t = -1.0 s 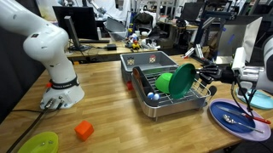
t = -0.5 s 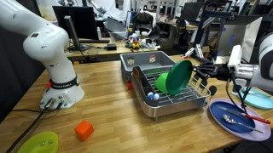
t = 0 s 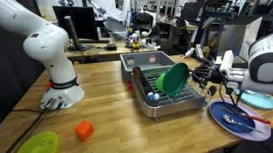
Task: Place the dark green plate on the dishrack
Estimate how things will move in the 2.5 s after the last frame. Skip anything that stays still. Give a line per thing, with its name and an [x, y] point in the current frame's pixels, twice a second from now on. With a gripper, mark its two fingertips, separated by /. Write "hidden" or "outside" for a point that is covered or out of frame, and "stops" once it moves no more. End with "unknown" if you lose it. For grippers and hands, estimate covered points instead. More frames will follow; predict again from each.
dark green plate: [176, 79] [177, 78] [185, 83] [177, 85] [176, 84] [179, 85]
black robot gripper: [185, 71]/[186, 73] [187, 72]/[188, 74] [196, 77]/[197, 79] [191, 78]/[191, 81] [198, 67]/[194, 75] [208, 59]/[203, 70]

